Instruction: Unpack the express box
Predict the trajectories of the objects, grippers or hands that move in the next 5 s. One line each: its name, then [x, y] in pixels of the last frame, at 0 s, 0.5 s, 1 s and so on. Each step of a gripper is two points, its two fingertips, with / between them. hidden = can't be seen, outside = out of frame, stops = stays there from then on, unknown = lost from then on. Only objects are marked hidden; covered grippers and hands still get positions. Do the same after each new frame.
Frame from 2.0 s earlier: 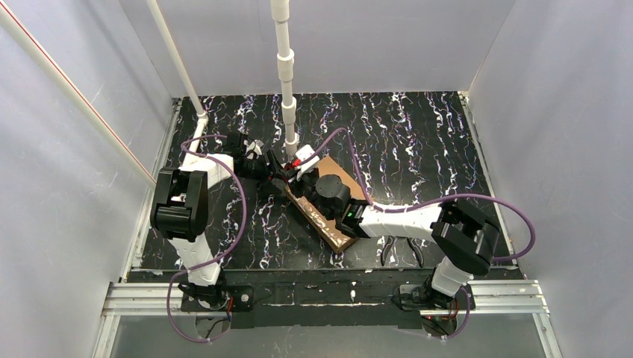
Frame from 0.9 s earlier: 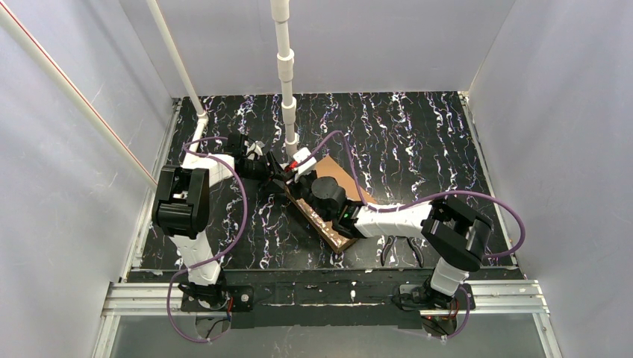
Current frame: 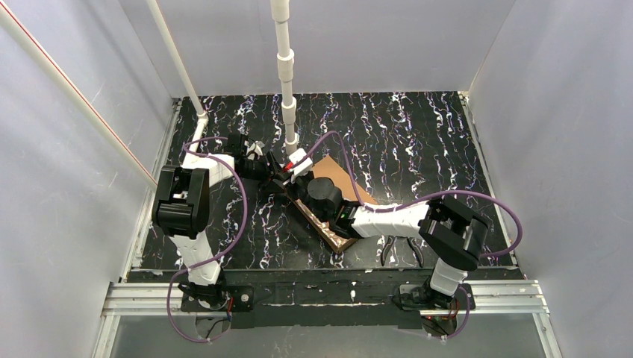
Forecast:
red utility knife: hidden hidden hidden hidden hidden [304, 180] [308, 178] [311, 176] [303, 182] [292, 194] hidden
robot's left gripper: [286, 190]/[293, 183] [286, 190]/[293, 183] [286, 191]/[293, 184] [286, 191]/[293, 184] [286, 191]/[294, 184] [272, 178]/[285, 169] [273, 202]/[283, 189] [275, 194]/[285, 184] [278, 193]/[288, 184] [283, 195]/[292, 187] [283, 193]/[294, 184]
robot's right gripper: [281, 172]/[287, 168] [281, 173]/[287, 169] [286, 178]/[292, 174] [289, 181]/[296, 178] [294, 184]/[300, 180] [316, 168]/[323, 165] [312, 166]/[318, 163] [313, 168]/[319, 165] [303, 174]/[309, 170] [293, 183]/[298, 178] [291, 180]/[297, 176]

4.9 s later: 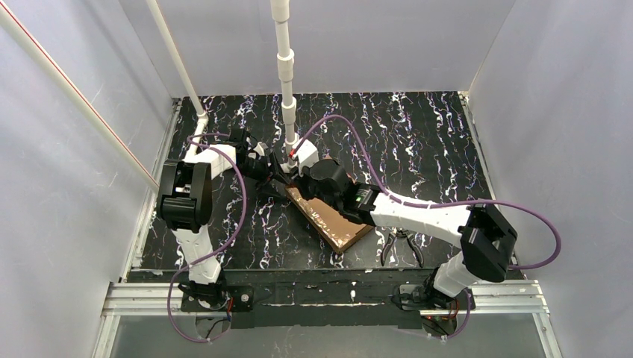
robot's right gripper: [293, 179]/[299, 175] [290, 180]/[295, 176] [288, 179]/[293, 175] [287, 179]/[292, 174] [286, 179]/[291, 174] [285, 180]/[291, 175] [287, 181]/[293, 177] [291, 190]/[297, 185] stops

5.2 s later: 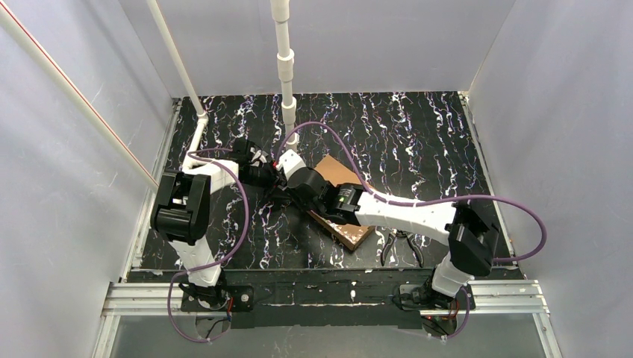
robot's left gripper: [292, 197]/[297, 191] [291, 195]/[296, 190] [277, 197]/[290, 187] [297, 210]/[304, 200] [298, 204]/[304, 196] [293, 201]/[300, 193] [291, 199]/[297, 191] [277, 202]/[291, 190] [298, 216]/[308, 205] [296, 214]/[306, 206] [295, 211]/[303, 203]
robot's right gripper: [297, 195]/[303, 190] [304, 199]/[310, 194] [309, 203]/[315, 198] [308, 202]/[313, 197] [309, 202]/[315, 197] [317, 208]/[322, 202] [328, 214]/[333, 208] [319, 216]/[324, 210] [311, 218]/[316, 213] [315, 224]/[321, 219] [322, 227]/[328, 222]

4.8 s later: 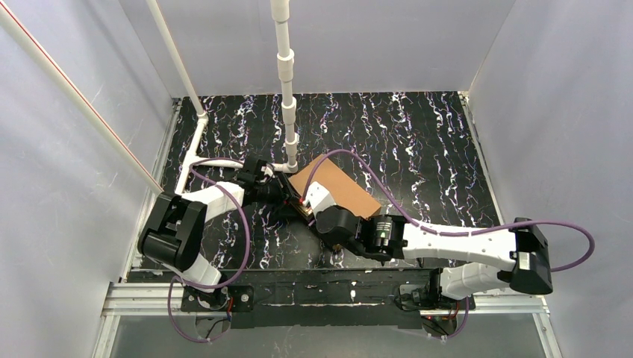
robot's left gripper: [297, 213]/[305, 205] [293, 210]/[302, 202] [291, 207]/[299, 199] [288, 204]/[295, 196] [281, 201]/[291, 193] [270, 194]/[285, 183] [293, 219]/[307, 207] [290, 224]/[305, 213] [281, 204]/[301, 196] [279, 203]/[299, 197] [277, 220]/[297, 214]
robot's right gripper: [319, 225]/[324, 220] [328, 232]/[334, 226] [337, 237]/[342, 231] [338, 236]/[344, 231] [343, 236]/[349, 231] [338, 229]/[344, 224] [325, 223]/[331, 217] [316, 204]/[323, 199] [384, 154]/[392, 153] [431, 180]/[437, 178] [428, 192]/[438, 188]

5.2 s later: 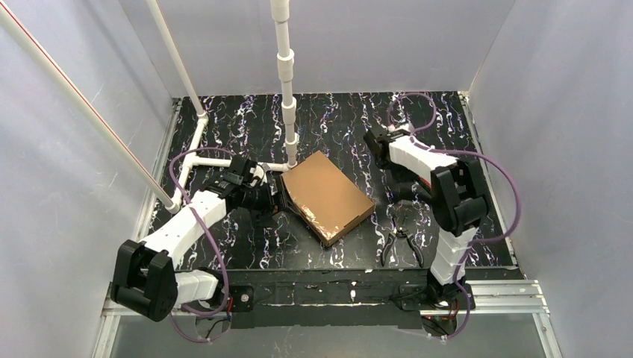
robot's left gripper: [280, 224]/[299, 215] [286, 223]/[302, 212] [289, 224]/[302, 215] [291, 222]/[304, 213] [287, 227]/[303, 217] [286, 229]/[300, 220] [285, 230]/[297, 222] [277, 238]/[287, 232] [279, 228]/[289, 221] [287, 222]/[291, 219] [291, 222]/[292, 222]
robot's right gripper: [413, 179]/[438, 172] [376, 168]/[399, 163] [341, 176]/[361, 171] [340, 182]/[356, 178] stops

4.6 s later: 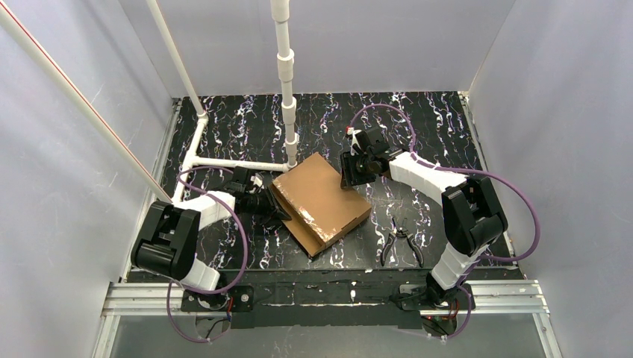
brown cardboard box: [319, 203] [315, 203] [311, 203] [307, 203] [301, 202] [296, 202] [294, 201] [296, 199] [300, 201] [303, 204] [305, 205]
blue blister package: hidden hidden hidden hidden hidden [289, 207] [289, 207] [291, 207] [295, 208] [303, 213] [305, 216]
robot's left gripper: [288, 222]/[291, 219] [291, 222]/[292, 222] [284, 216]/[284, 216] [279, 205]/[279, 205] [279, 201]/[279, 201] [271, 201]/[271, 201] [269, 197]/[269, 197] [266, 189]/[266, 189] [261, 182]/[261, 182] stops
robot's right gripper: [342, 185]/[354, 182] [342, 185]/[354, 182] [347, 184]/[372, 177] [329, 172]/[356, 164] [298, 190]/[322, 181] [306, 189]/[323, 184] [314, 185]/[333, 181] [329, 186]/[349, 183] [359, 198]/[385, 193] [305, 177]/[329, 171] [305, 195]/[320, 194]

